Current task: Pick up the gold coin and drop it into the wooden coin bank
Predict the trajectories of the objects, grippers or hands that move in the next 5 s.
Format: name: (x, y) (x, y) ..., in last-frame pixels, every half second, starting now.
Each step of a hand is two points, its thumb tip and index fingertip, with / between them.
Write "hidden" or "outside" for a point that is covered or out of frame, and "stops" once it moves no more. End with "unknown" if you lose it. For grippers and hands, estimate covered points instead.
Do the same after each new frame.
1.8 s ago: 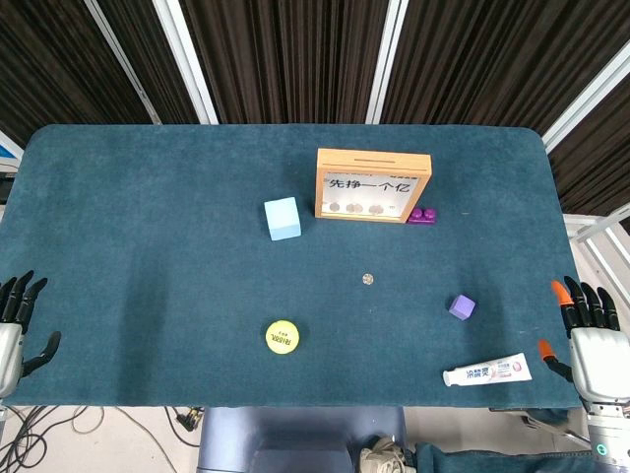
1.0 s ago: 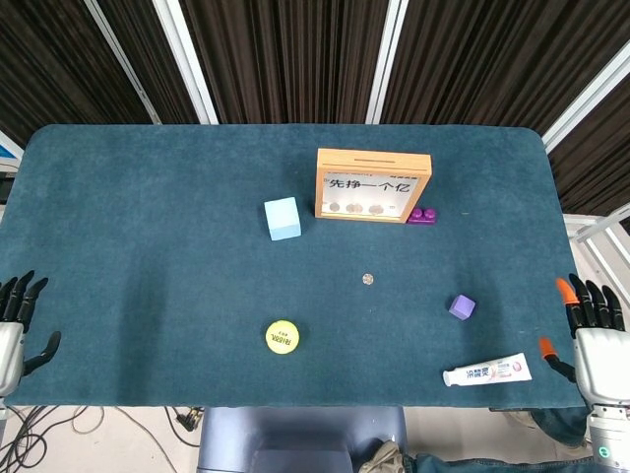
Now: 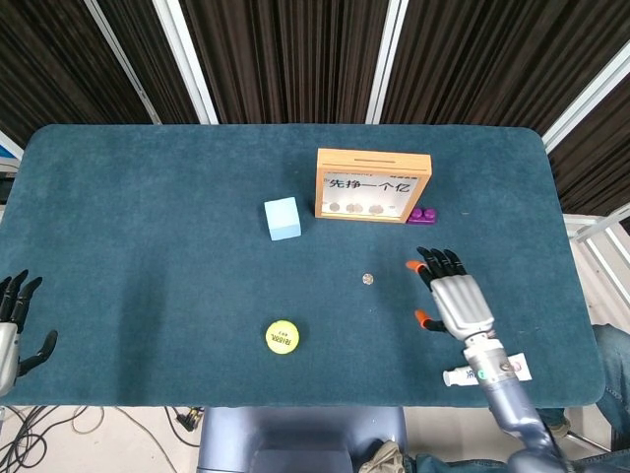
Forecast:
right robot hand: (417, 312)/(408, 263) (397, 307)/(388, 264) (388, 298)/(380, 265) (380, 291)/(373, 267) (375, 290)/(368, 271) (374, 292)/(369, 275) (371, 291)/(367, 274) stops

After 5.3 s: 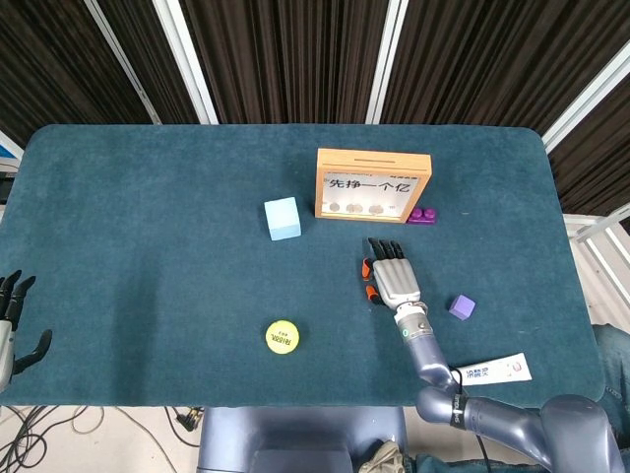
gold coin: (367, 279) (367, 281) (368, 282) (386, 259) (429, 199) (412, 159) (399, 140) (390, 145) (384, 149) (378, 154) (379, 155)
right robot hand: (369, 287)/(365, 277) (367, 285)/(365, 280) (367, 284)/(367, 279) (385, 262)/(385, 256) (426, 202)/(428, 196) (410, 162)/(411, 156) (397, 142)/(397, 137) (387, 147)/(387, 142) (382, 151)/(382, 146) (375, 156)/(376, 151) (376, 156)/(377, 152)

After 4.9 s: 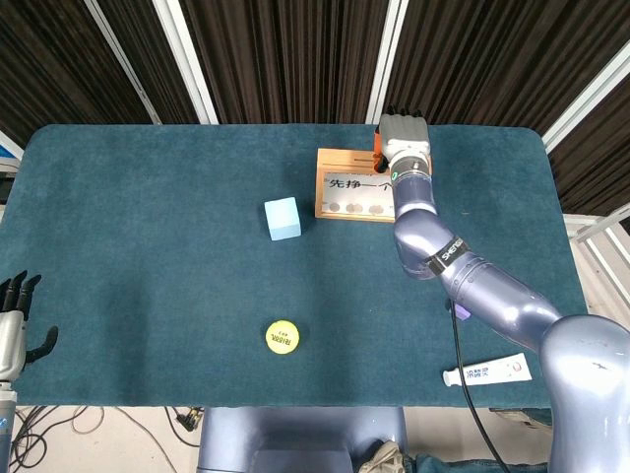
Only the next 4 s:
gold coin: (379, 155) (378, 154) (378, 157) (378, 156) (378, 157) (378, 159) (377, 166) (371, 197) (369, 209)
robot's right hand: (383, 130) (383, 129) (383, 132) (383, 129) (384, 131) (383, 131) (383, 132) (383, 133) (379, 118)

